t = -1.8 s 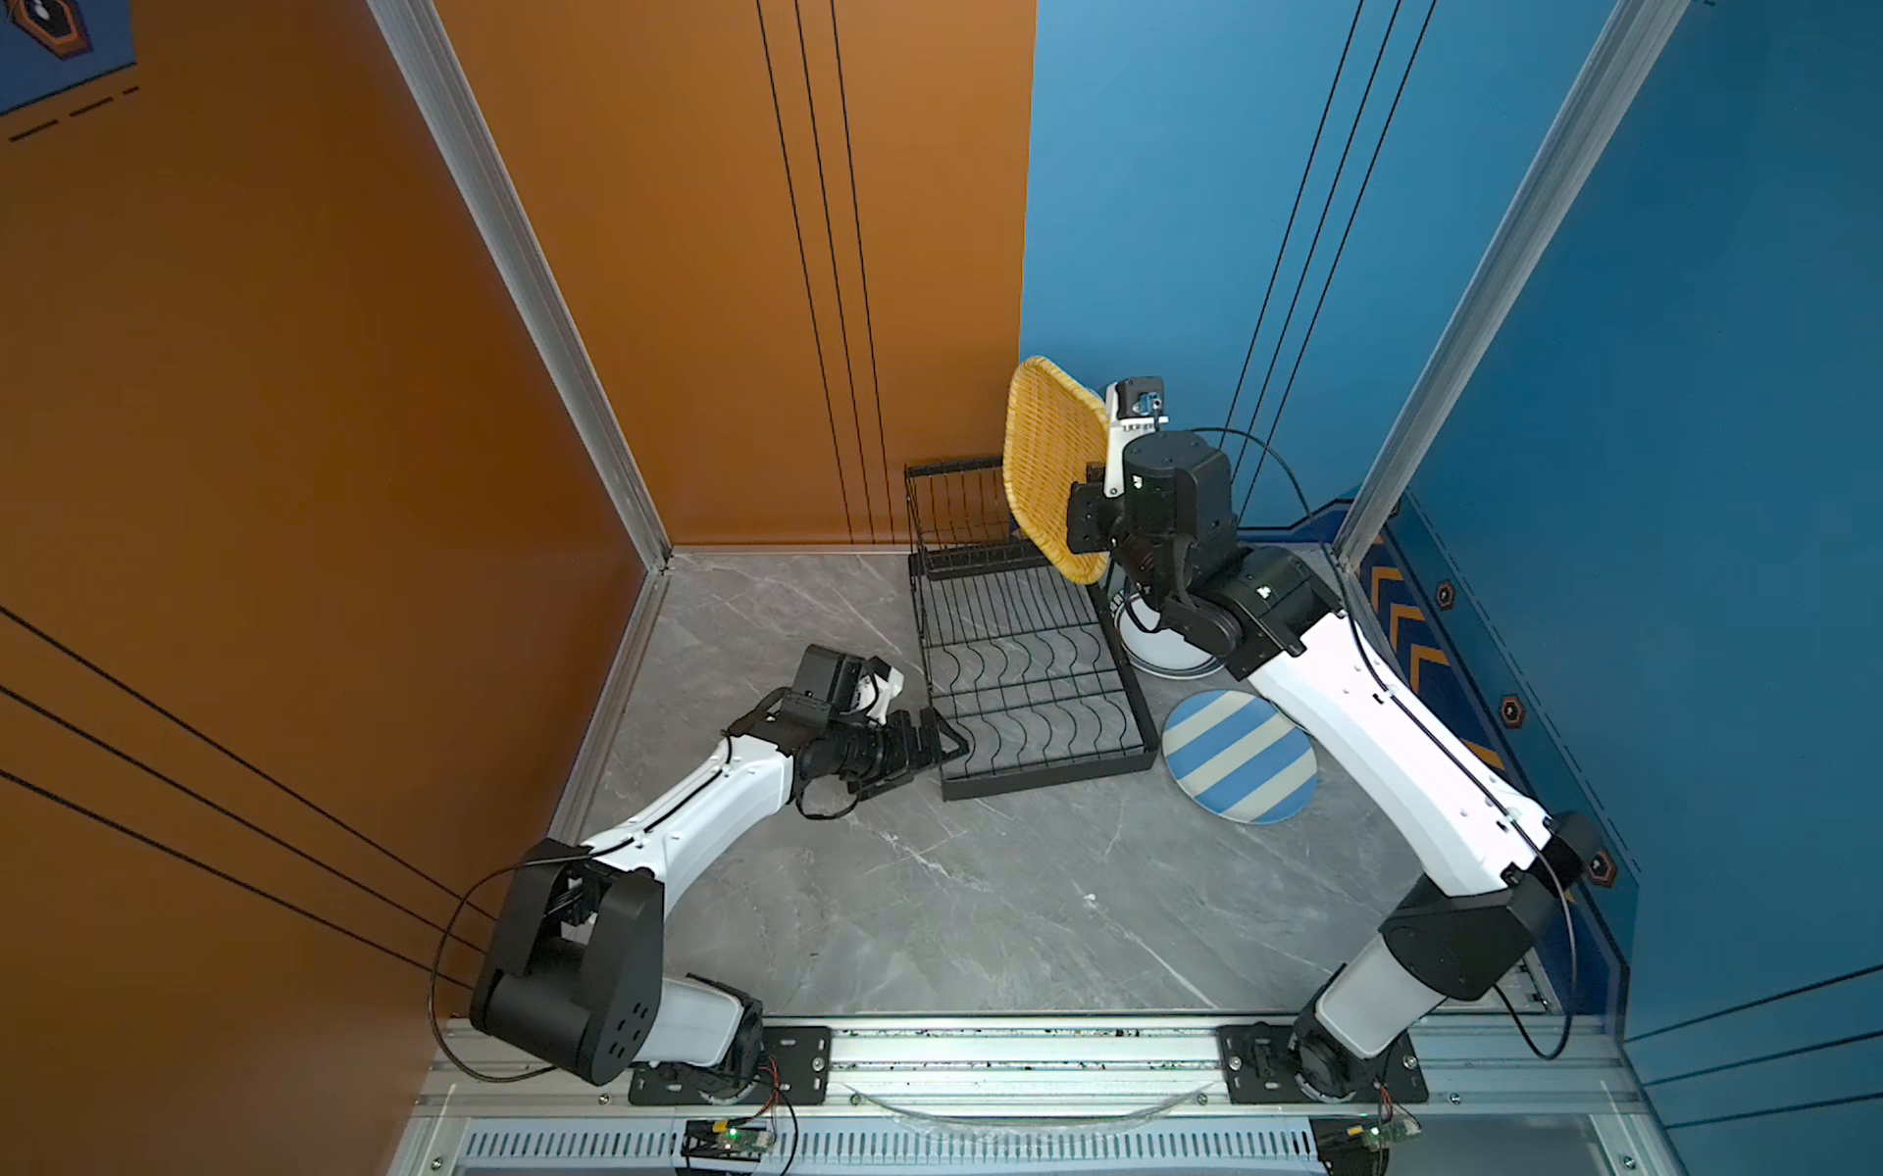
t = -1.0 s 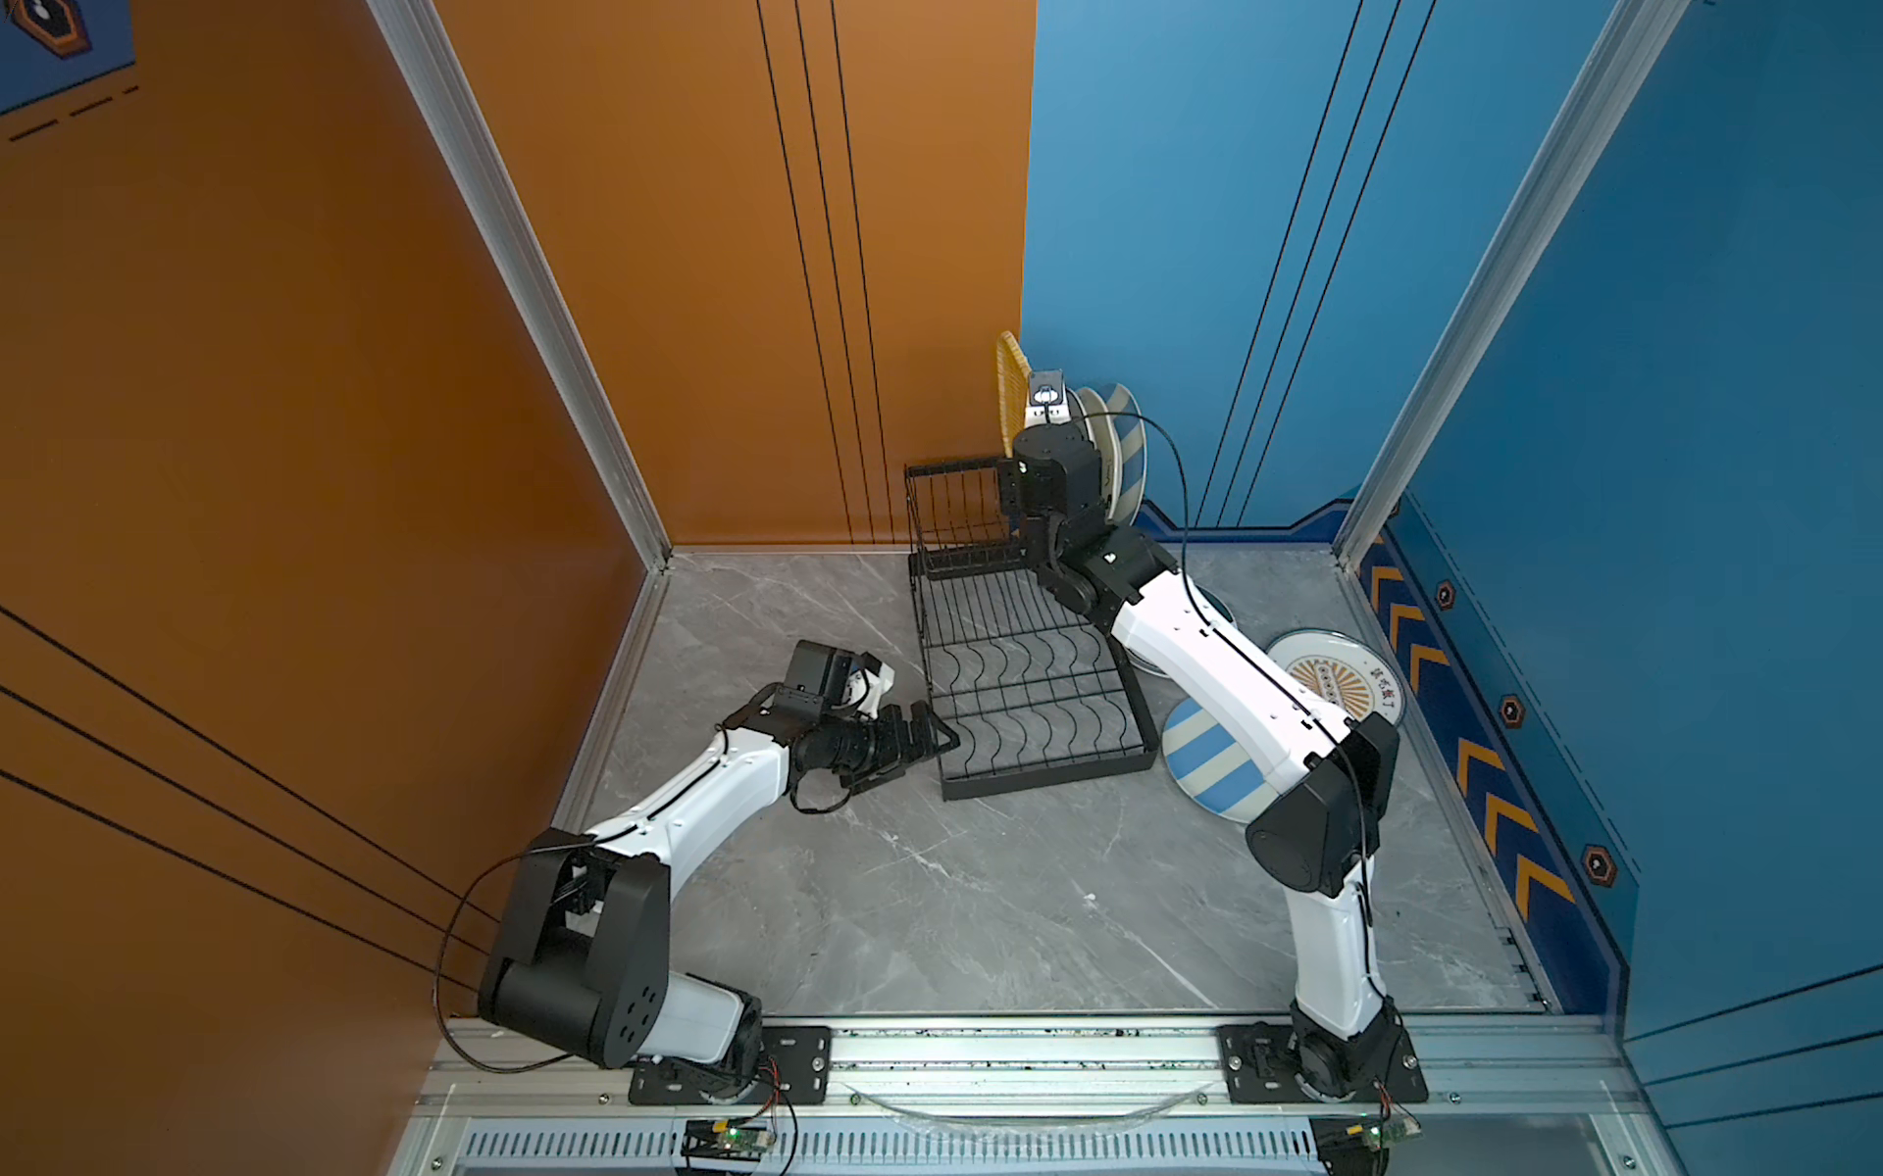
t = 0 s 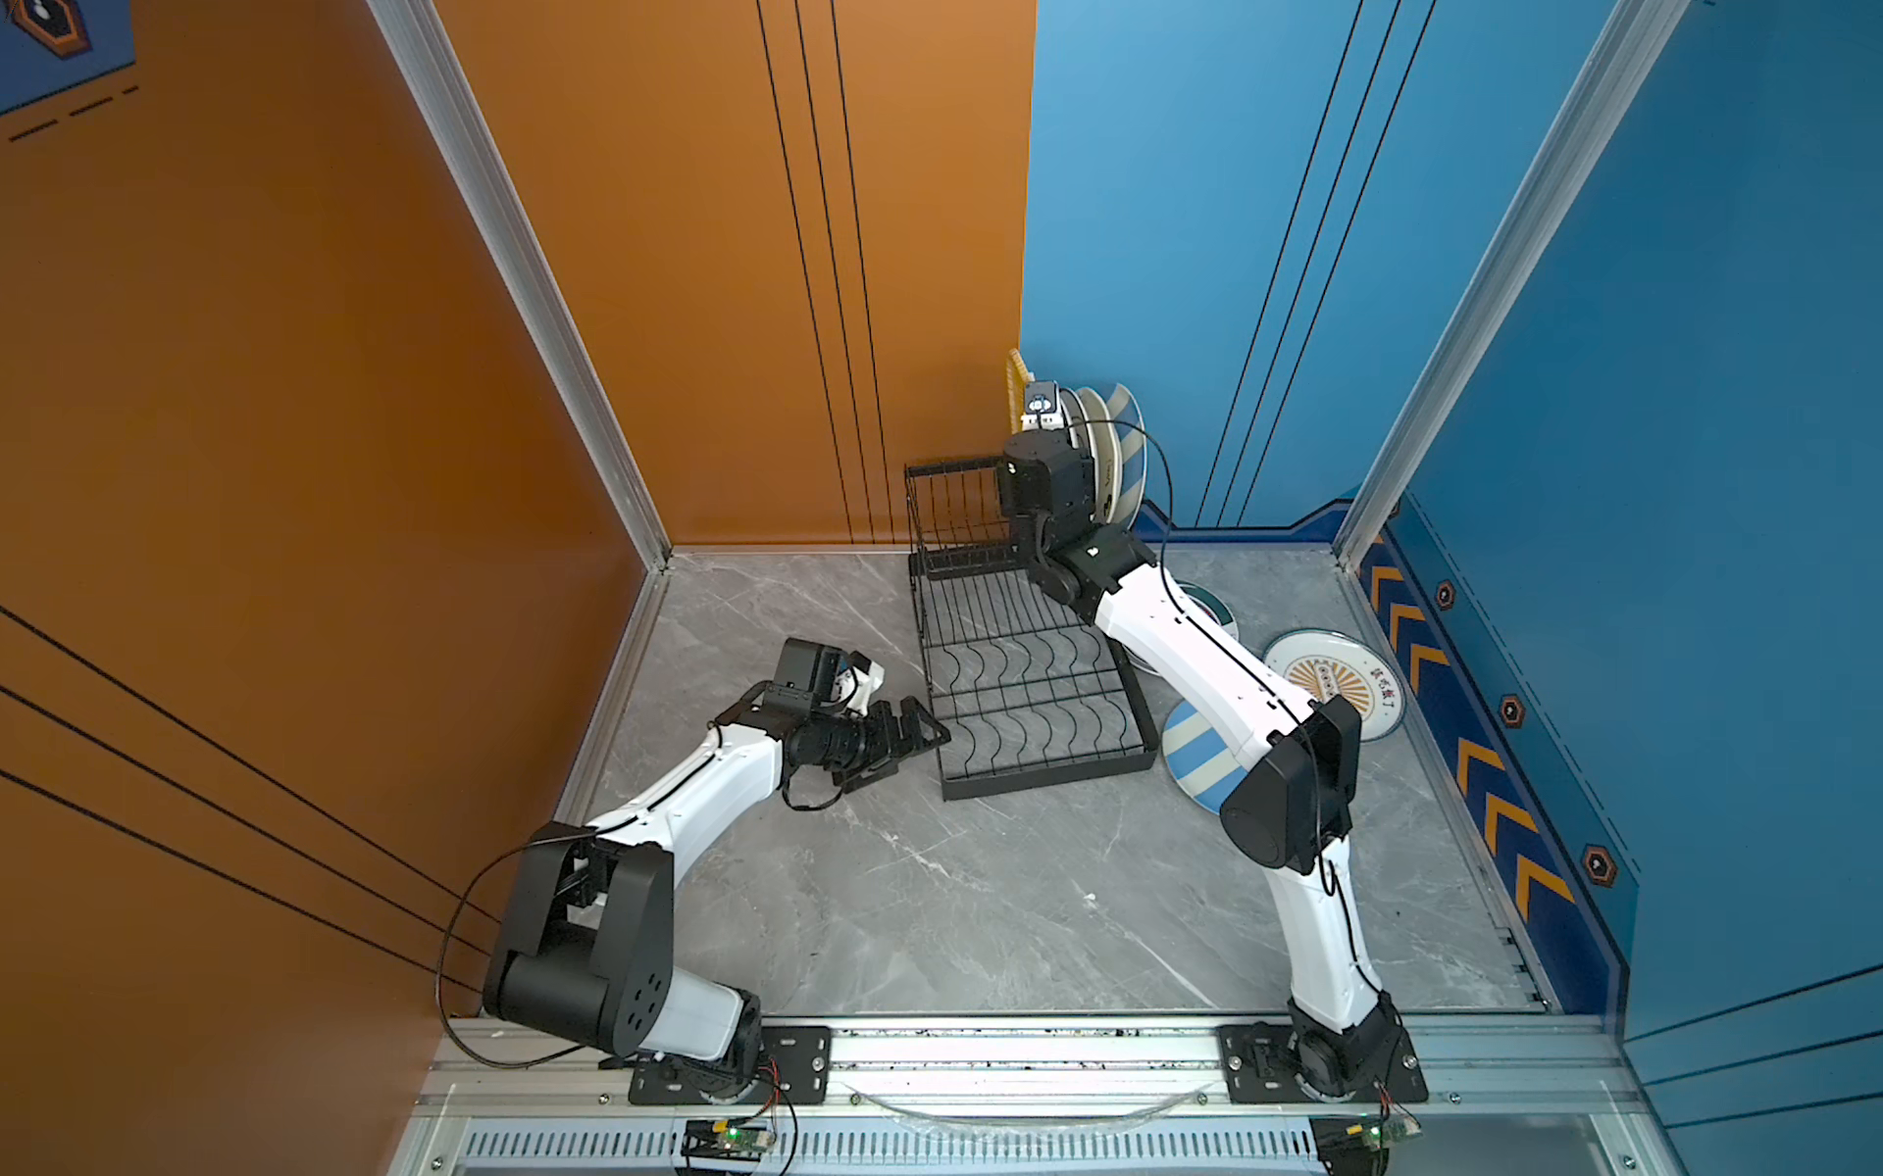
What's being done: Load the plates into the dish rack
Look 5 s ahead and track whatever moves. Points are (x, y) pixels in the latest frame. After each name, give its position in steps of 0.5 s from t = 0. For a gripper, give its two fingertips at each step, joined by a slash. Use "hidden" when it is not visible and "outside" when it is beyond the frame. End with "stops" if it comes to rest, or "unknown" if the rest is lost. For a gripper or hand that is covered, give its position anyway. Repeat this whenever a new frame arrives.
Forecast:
robot's right gripper: (1048, 444)/(1055, 443) (1050, 453)/(1057, 453) (1046, 457)/(1059, 457) (1040, 453)/(1065, 453) (1058, 461)/(1104, 461) (1176, 580)/(1227, 586) (1236, 652)/(1285, 671) (1237, 645)/(1255, 653) (1240, 663)/(1250, 667) (1240, 674)/(1249, 677) (1235, 680)/(1244, 684)

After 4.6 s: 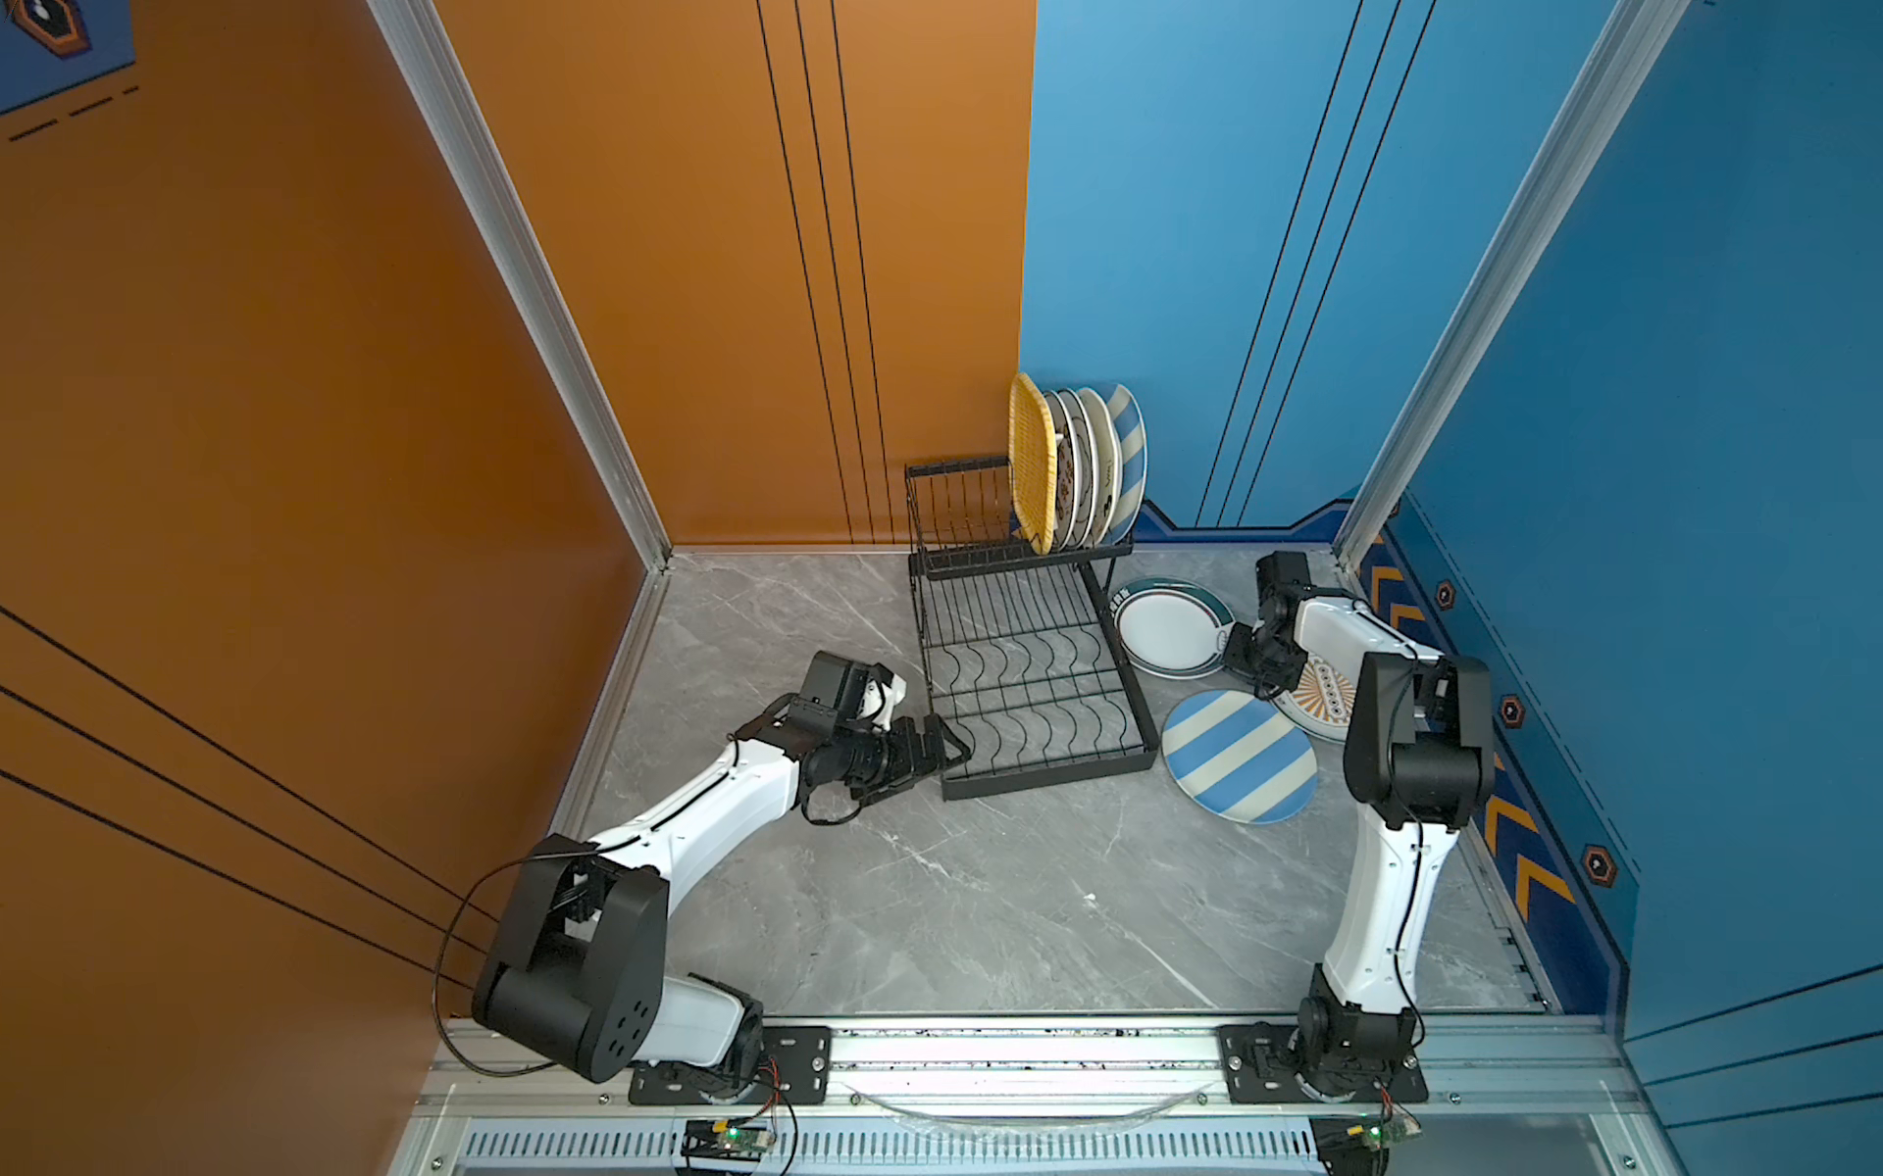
blue and cream striped plate: (1239, 756) (1237, 763) (1230, 800) (1213, 871) (1212, 882) (1200, 882) (1167, 886) (1122, 891) (1077, 897) (1057, 899) (1055, 897)
robot's left gripper: (915, 780)/(969, 755) (920, 777)/(974, 753) (920, 776)/(974, 752) (923, 786)/(976, 764) (934, 804)/(987, 786) (941, 810)/(995, 795) (937, 824)/(990, 809) (950, 852)/(1006, 842) (954, 884)/(1015, 884) (967, 902)/(1014, 903) (975, 901)/(1016, 900)
robot's right gripper: (1239, 675)/(1248, 679) (1235, 682)/(1243, 685) (1230, 722)/(1239, 725) (1207, 787)/(1218, 790) (1259, 805)/(1314, 846) (1240, 813)/(1294, 864) (1175, 819)/(1232, 862) (1113, 835)/(1171, 874) (1094, 840)/(1150, 870) (1109, 869)/(1157, 890) (1089, 867)/(1129, 885)

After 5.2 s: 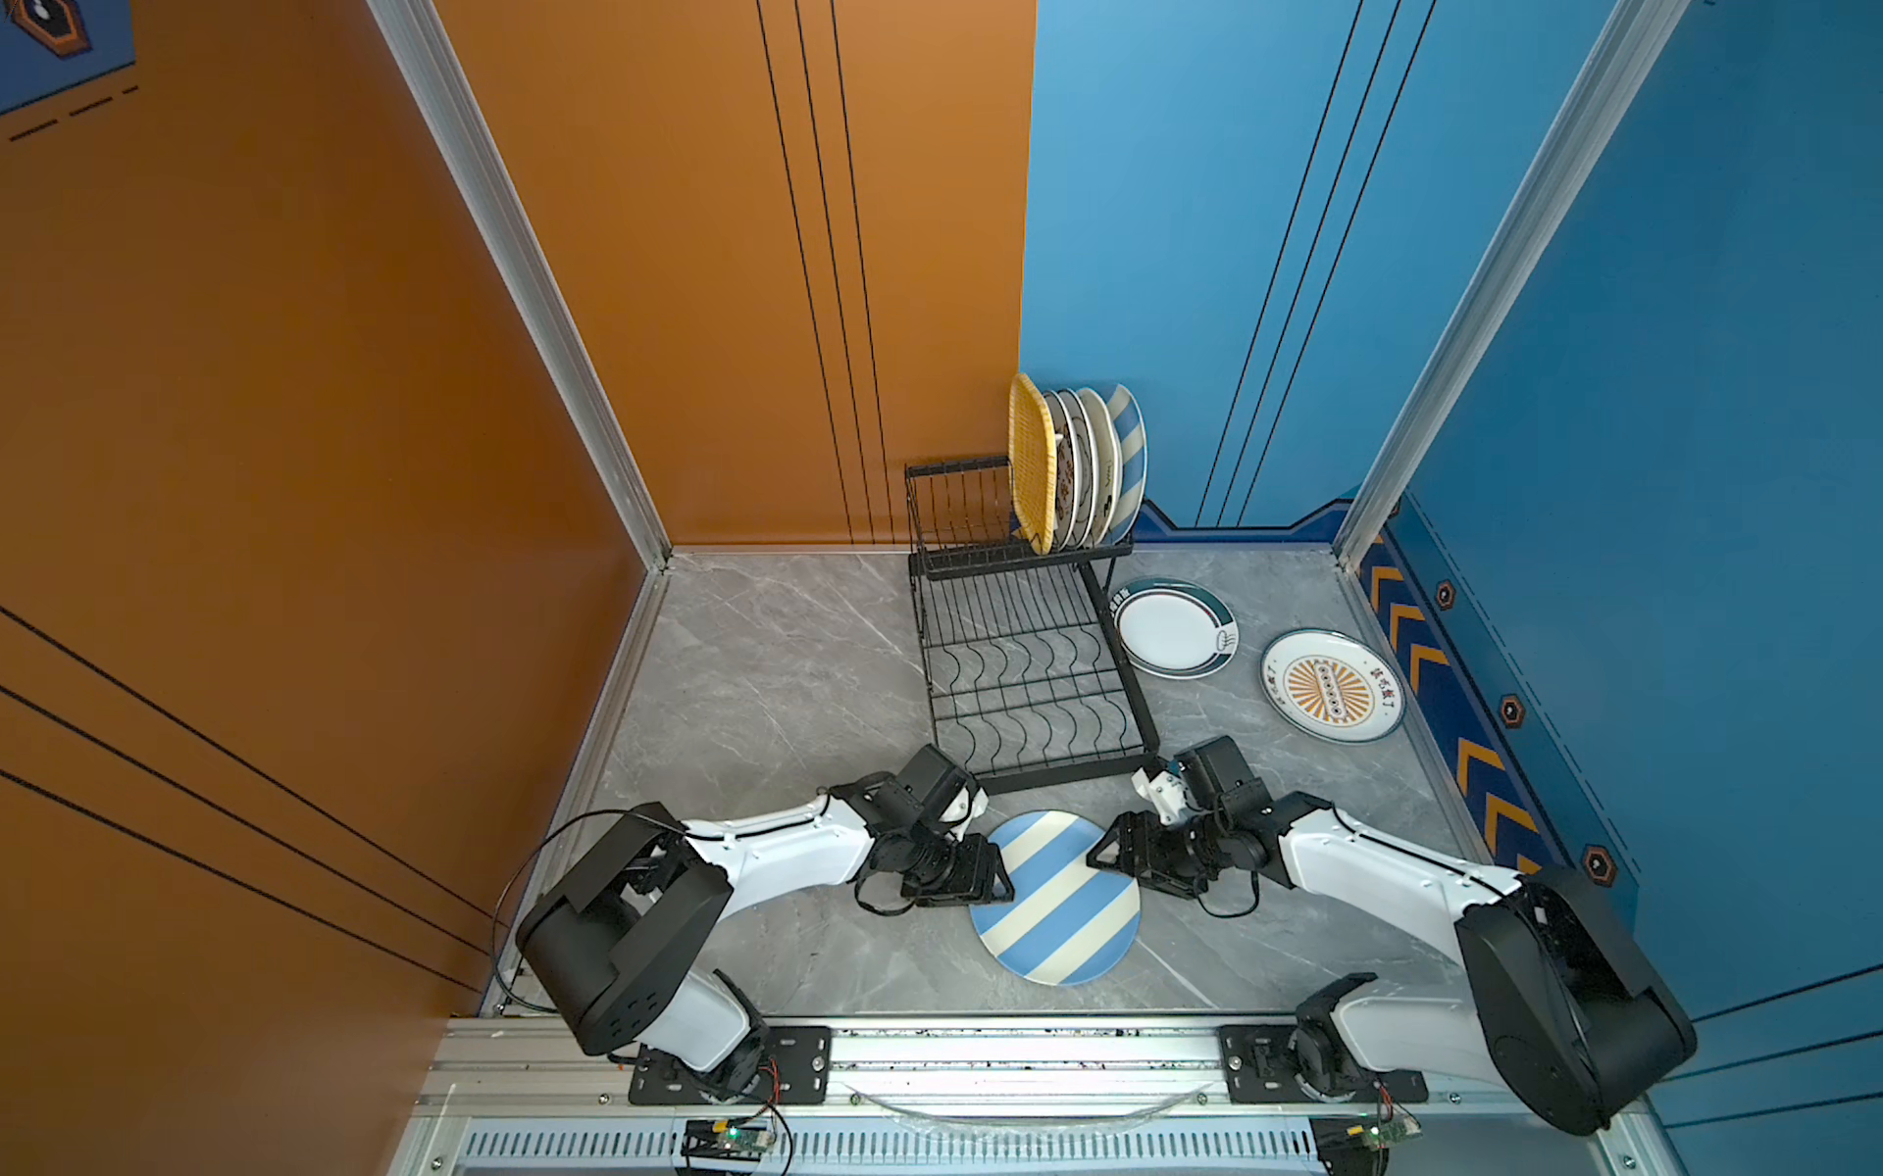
blue and cream striped plate: (1053, 897) (1053, 894) (1053, 899) (1053, 905) (1058, 904) (1066, 901) (1068, 898) (1083, 889) (1123, 797) (1111, 642) (1072, 504)
robot's left gripper: (975, 900)/(1014, 898) (975, 897)/(1011, 894) (979, 883)/(1012, 878) (972, 890)/(1013, 881) (981, 908)/(1018, 896) (990, 900)/(1022, 889) (988, 899)/(1021, 887) (960, 899)/(1005, 882) (923, 869)/(974, 847) (911, 842)/(964, 817) (902, 832)/(955, 807)
robot's right gripper: (1087, 866)/(1126, 883) (1092, 866)/(1126, 883) (1099, 881)/(1130, 898) (1122, 882)/(1158, 904) (1108, 886)/(1138, 906) (1091, 889)/(1117, 906) (1105, 896)/(1114, 903) (1117, 893)/(1123, 897) (1164, 812)/(1168, 814) (1163, 618)/(1168, 619) (1087, 503)/(1093, 502)

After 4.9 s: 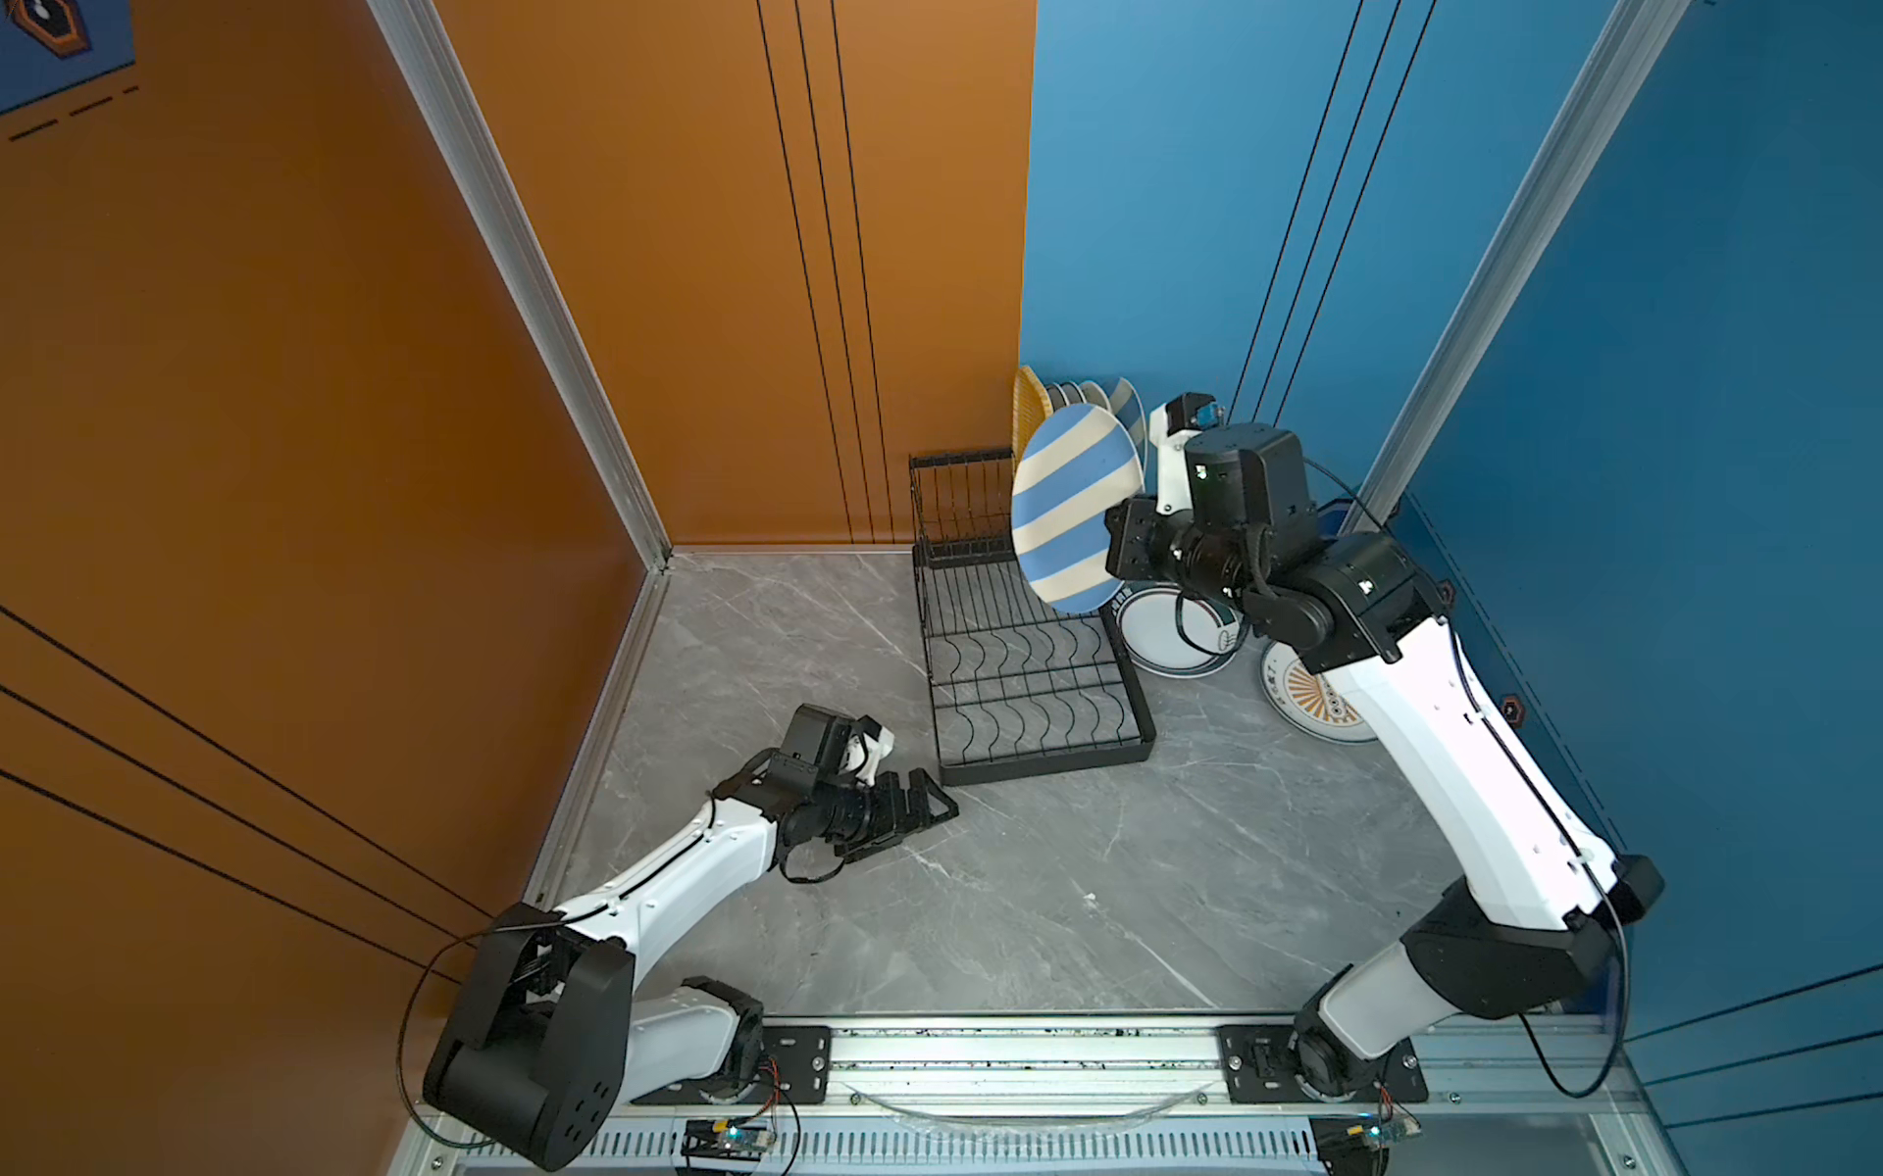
blue and cream striped plate: (1077, 509) (1052, 488) (1026, 467) (1007, 452) (1013, 462) stops
robot's right gripper: (1108, 518)/(1114, 518) (1031, 467)/(1037, 466) (1011, 460)/(1017, 459) (1026, 454)/(1032, 453) (1029, 466)/(1035, 465) (1031, 474)/(1042, 473) (1023, 478)/(1047, 475) (1067, 487)/(1112, 486) (1176, 600)/(1225, 614) (1270, 680)/(1312, 721) (1320, 703)/(1342, 752)

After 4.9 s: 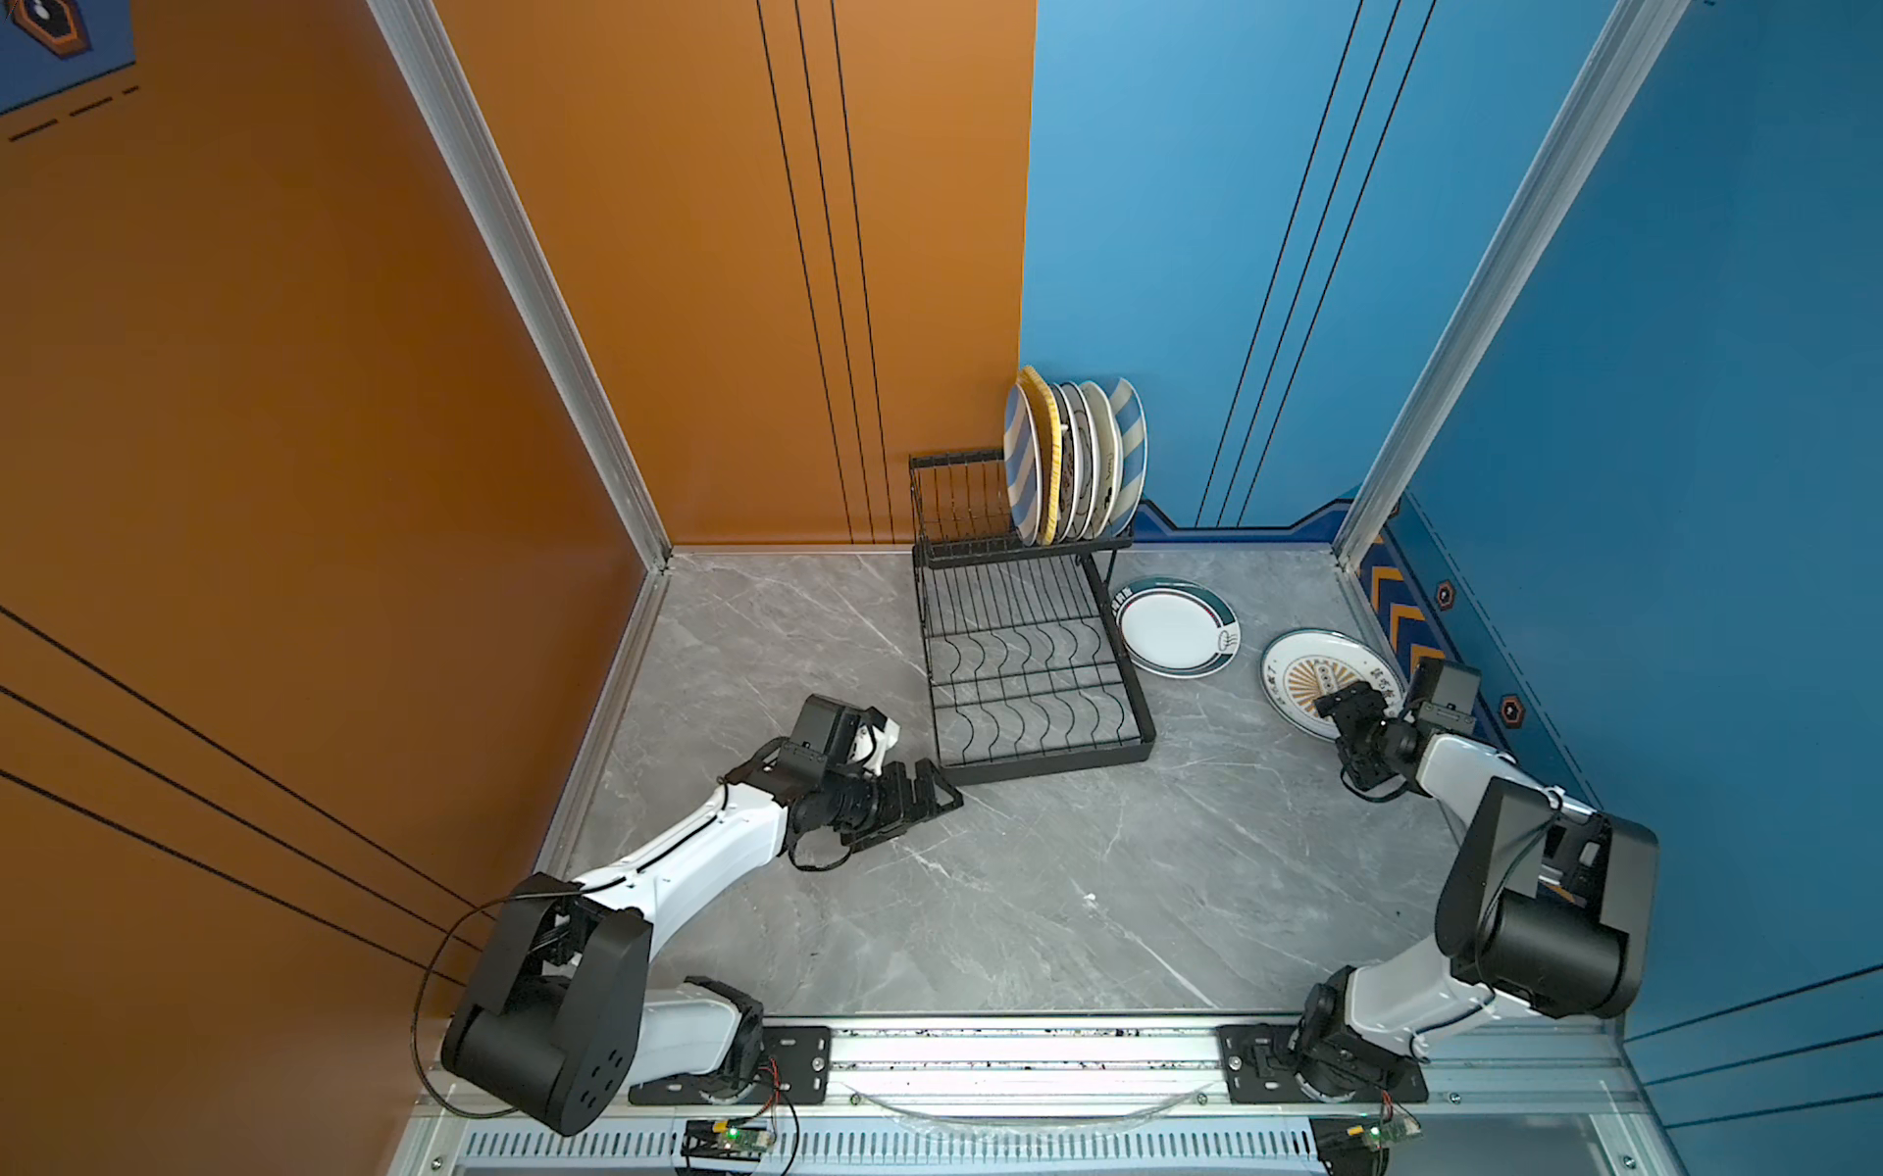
white plate with orange sunburst: (1330, 685) (1330, 685) (1326, 679) (1322, 672) (1326, 668) (1291, 642) (1163, 676) (1047, 695) (984, 702) stops
robot's left gripper: (908, 827)/(962, 802) (909, 828)/(963, 802) (912, 821)/(965, 795) (911, 821)/(965, 794) (914, 810)/(967, 784) (917, 798)/(968, 773) (913, 780)/(961, 755) (922, 737)/(954, 718) (919, 703)/(936, 691) stops
robot's right gripper: (1316, 702)/(1340, 751) (1318, 713)/(1328, 752) (1321, 715)/(1323, 737) (1323, 722)/(1323, 725) (1325, 723)/(1325, 726) (1306, 697)/(1306, 701) (1199, 728)/(1201, 731) (1095, 739)/(1097, 741) (1040, 737)/(1042, 738) (1032, 727)/(1034, 730) (1020, 702)/(1028, 710)

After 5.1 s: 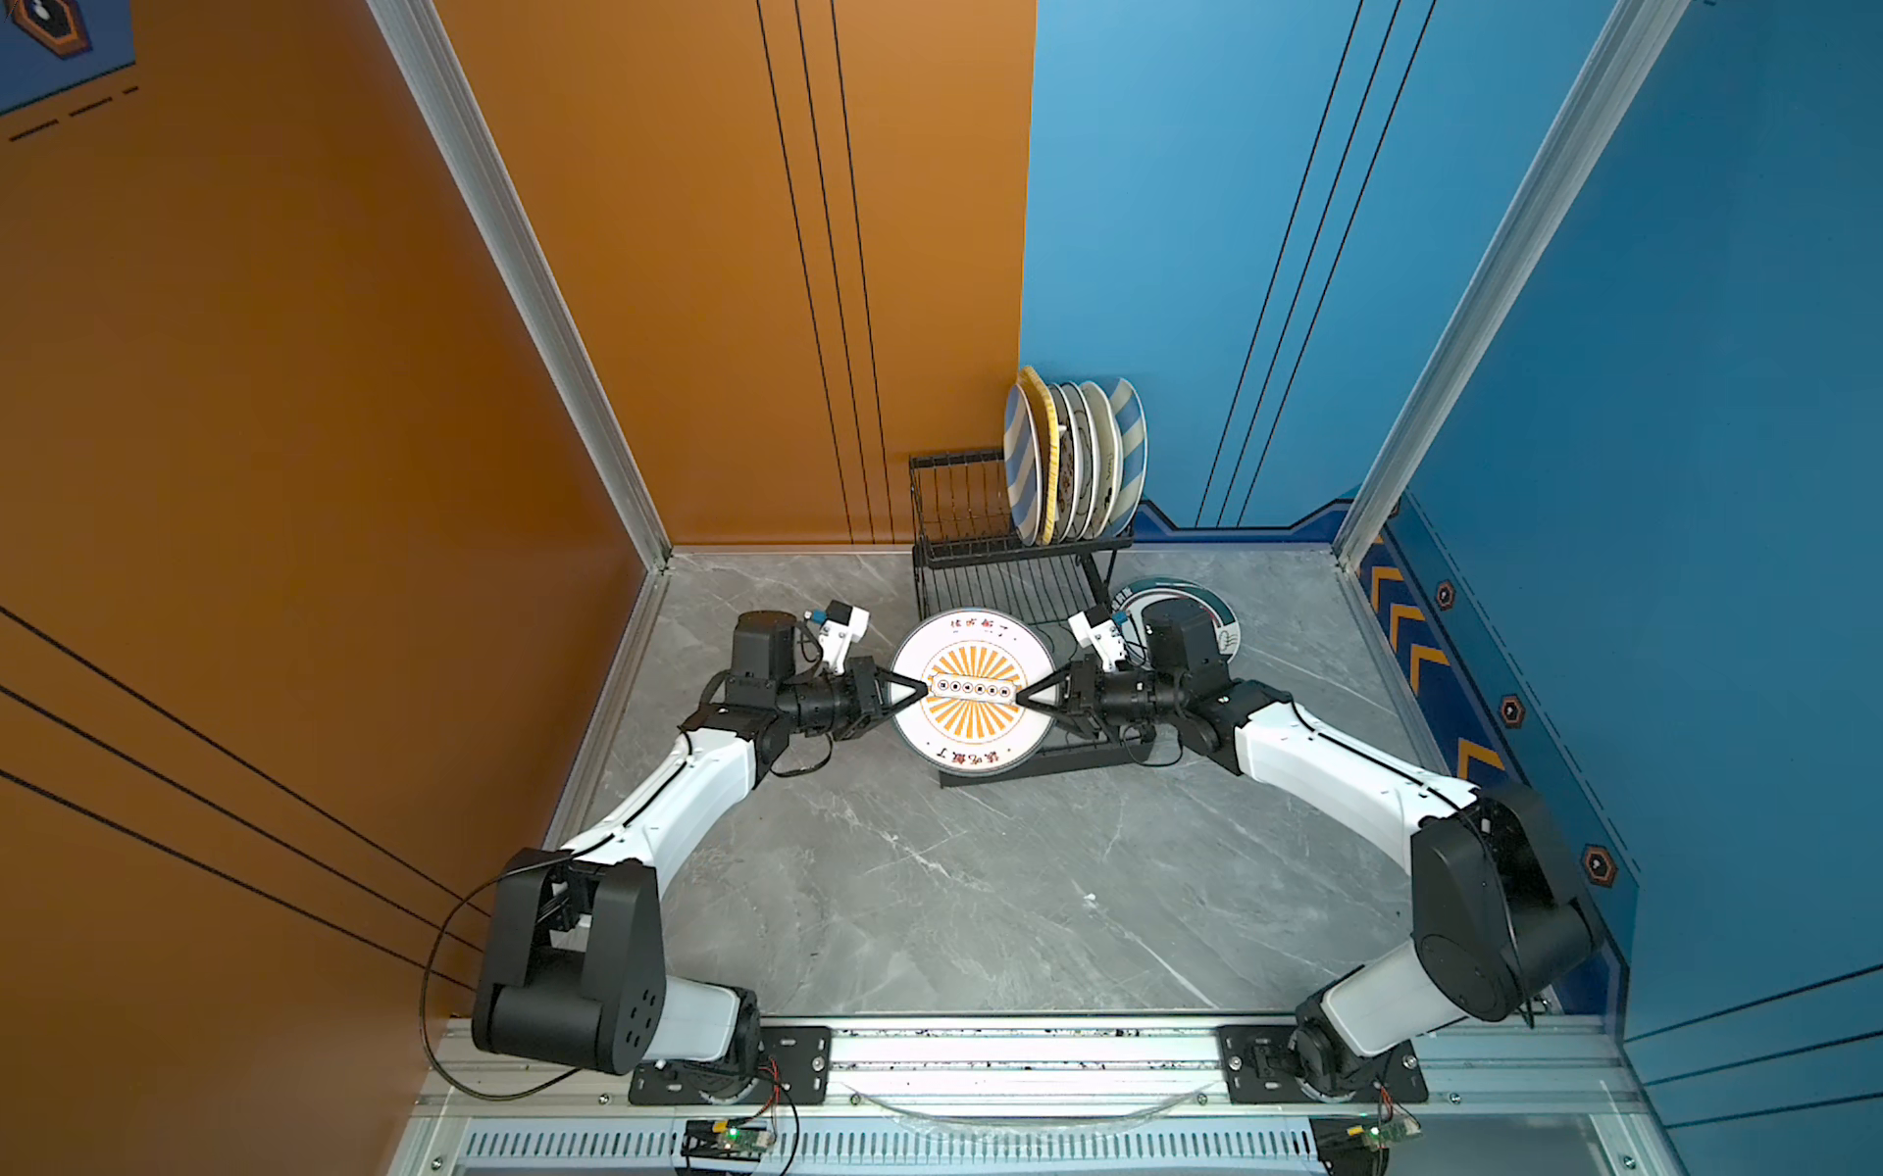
white plate with orange sunburst: (974, 691) (981, 697) (996, 684) (1023, 623) (1017, 529) (1005, 466) (987, 448) (984, 454) (989, 460) stops
robot's left gripper: (925, 694)/(927, 692) (932, 703)/(934, 701) (917, 728)/(946, 705) (887, 739)/(928, 713) (879, 751)/(923, 726) (877, 758)/(921, 734) (876, 761)/(920, 736) (872, 767)/(917, 741) (868, 775)/(913, 749) stops
robot's right gripper: (1017, 699)/(1025, 707) (1007, 684)/(1010, 688) (1025, 671)/(1029, 674) (1076, 607)/(1083, 609) (1039, 511)/(1049, 510) (1039, 443)/(1049, 442) (1019, 430)/(1028, 428) (1013, 435)/(1021, 434) (1016, 444)/(1024, 443) (1018, 457)/(1026, 456) (1019, 457)/(1031, 457)

